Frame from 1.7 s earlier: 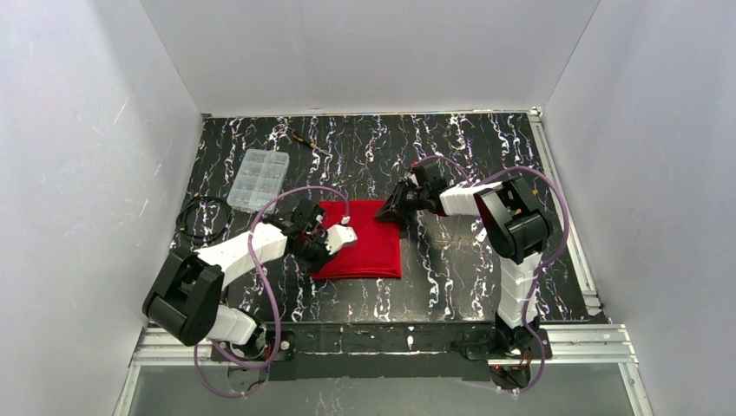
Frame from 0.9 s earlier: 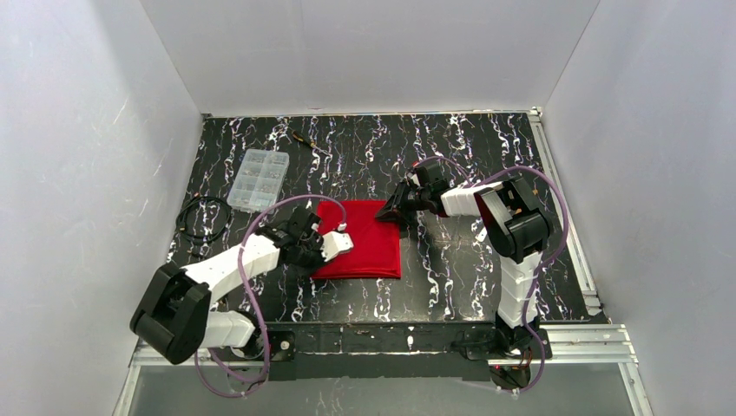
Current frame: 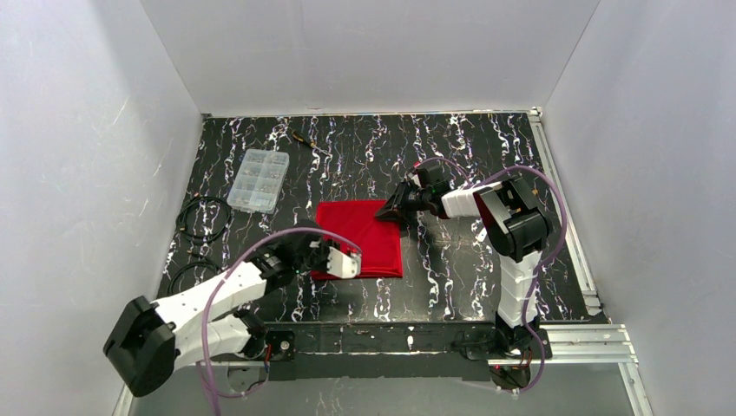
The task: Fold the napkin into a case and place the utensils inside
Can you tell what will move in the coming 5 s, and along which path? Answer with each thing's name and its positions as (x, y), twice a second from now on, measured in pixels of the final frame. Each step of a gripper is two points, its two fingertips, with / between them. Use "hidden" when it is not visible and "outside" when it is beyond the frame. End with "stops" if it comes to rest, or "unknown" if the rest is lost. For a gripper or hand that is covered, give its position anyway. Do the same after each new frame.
right gripper: (375, 216)/(383, 221) (374, 210)/(384, 217) (376, 210)/(388, 217) (388, 231)/(401, 238) (393, 252)/(404, 260) (395, 257)/(405, 265) (396, 261)/(406, 269) (396, 263)/(405, 271) (395, 267)/(405, 274) (395, 271)/(404, 276) (398, 274)/(405, 278)

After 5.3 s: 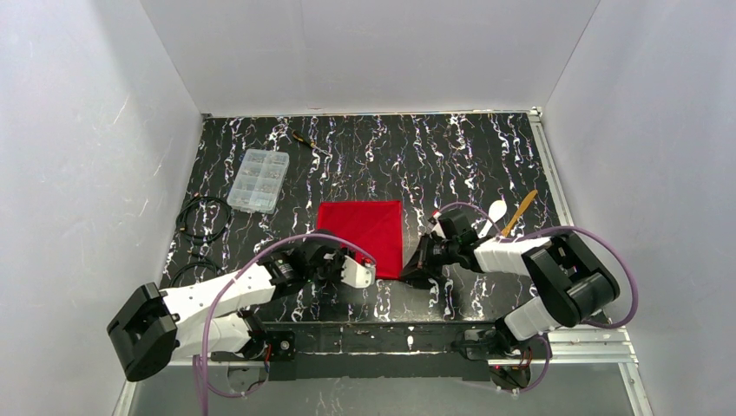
left gripper: (323, 284)/(331, 272) (338, 283)/(344, 271) (344, 288)/(351, 276) (349, 293)/(359, 280) (355, 290)/(364, 279) (361, 287)/(369, 277) stops
right gripper: (399, 277)/(406, 280) (397, 277)/(405, 280) (399, 273)/(407, 280) (402, 269)/(408, 279) (403, 267)/(410, 279) (405, 265)/(411, 279) (406, 263)/(412, 280) (406, 263)/(411, 281) (405, 260)/(411, 278) (404, 261)/(410, 277) (402, 266)/(408, 283)

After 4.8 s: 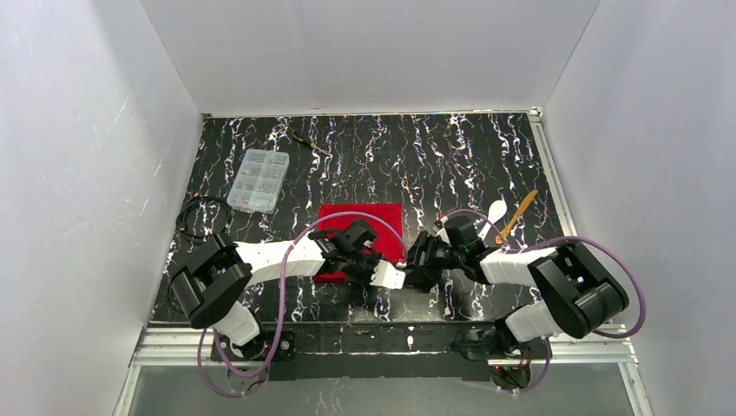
left gripper: (361, 286)/(369, 277) (361, 286)/(369, 277) (361, 286)/(369, 277) (354, 287)/(362, 277) (320, 293)/(330, 277) (314, 297)/(325, 281) (309, 301)/(319, 285) (311, 297)/(321, 282) (314, 293)/(323, 279) (313, 290)/(322, 278) (318, 286)/(324, 276)

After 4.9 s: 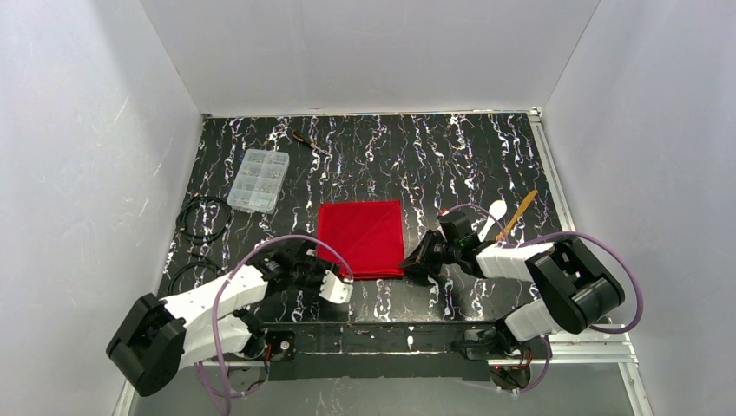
red cloth napkin: (360, 240) (362, 238) (362, 236) (367, 245) (380, 270) (375, 272) (368, 259) (367, 250) (366, 244) (366, 237) (366, 237)
left gripper: (317, 286)/(324, 276) (318, 282)/(324, 274) (319, 277)/(323, 271) (322, 267)/(325, 261) (330, 269)/(333, 262) (326, 257)/(330, 250) (320, 233)/(325, 228) (318, 223)/(326, 218) (316, 218)/(327, 212) (315, 213)/(329, 206) (315, 211)/(328, 205)
right gripper: (399, 267)/(404, 271) (399, 267)/(404, 270) (398, 263)/(403, 267) (405, 252)/(408, 256) (416, 244)/(419, 250) (406, 236)/(411, 241) (398, 219)/(404, 224) (393, 205)/(400, 210) (388, 191)/(397, 197) (383, 178)/(394, 185) (383, 182)/(395, 188)

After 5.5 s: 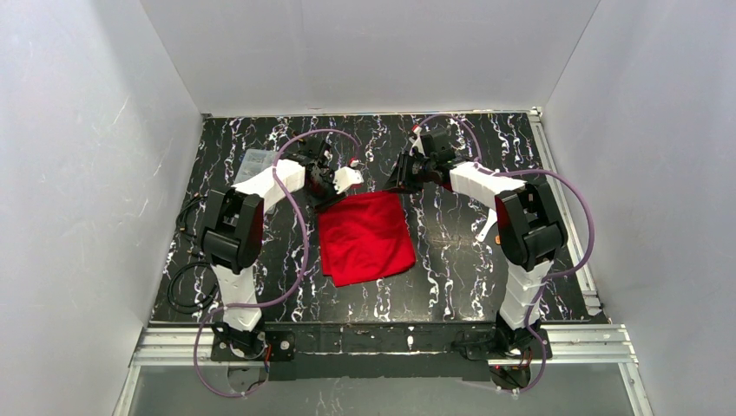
right gripper: (384, 188)/(397, 192) (384, 191)/(396, 195) (384, 194)/(394, 199) (380, 198)/(392, 201) stops

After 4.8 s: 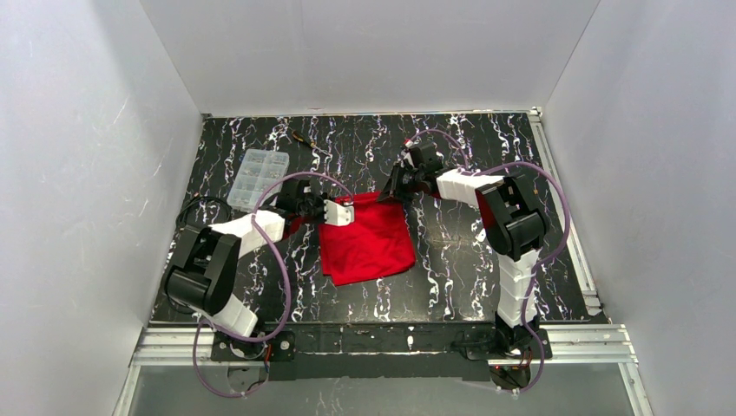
left gripper: (317, 223)/(323, 208) (317, 224)/(322, 210) (316, 223)/(322, 210) (317, 218)/(323, 206) (317, 213)/(323, 201) (316, 212)/(323, 200) (314, 232)/(323, 221) (319, 268)/(327, 258) stops
right gripper: (378, 199)/(390, 201) (381, 199)/(391, 200) (382, 199)/(393, 201) (383, 200)/(394, 202) (385, 202)/(395, 204) (386, 202)/(396, 204) (385, 208)/(397, 210) (392, 236)/(403, 239) (395, 233)/(405, 238) (395, 230)/(406, 239) (393, 247)/(405, 259)

